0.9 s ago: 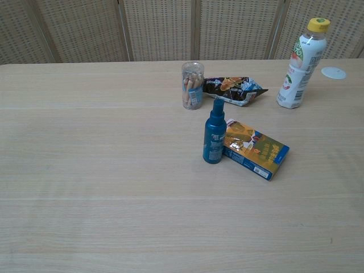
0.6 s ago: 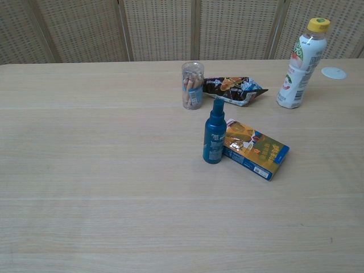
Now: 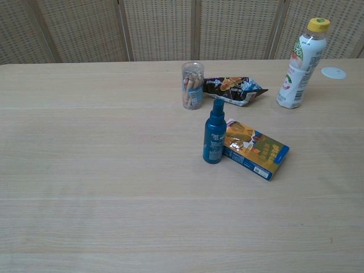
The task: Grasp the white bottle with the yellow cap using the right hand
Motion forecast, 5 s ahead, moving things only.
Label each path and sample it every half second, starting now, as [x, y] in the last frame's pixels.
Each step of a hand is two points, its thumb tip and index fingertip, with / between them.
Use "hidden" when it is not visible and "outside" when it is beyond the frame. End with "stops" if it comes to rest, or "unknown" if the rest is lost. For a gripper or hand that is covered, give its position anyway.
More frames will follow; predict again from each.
white bottle with yellow cap: [302, 66] [302, 66] [302, 66] [302, 66] [301, 67] [299, 66] [297, 66] [299, 65] [302, 67] [307, 69] [320, 67]
right robot hand: outside outside [320, 57]/[325, 24] [309, 65]/[313, 33] [303, 77]/[303, 45] [298, 79]/[298, 50] [294, 81]/[294, 53] [292, 76]/[297, 50] [297, 73]/[300, 50] [305, 70]/[308, 48] [321, 65]/[325, 43]

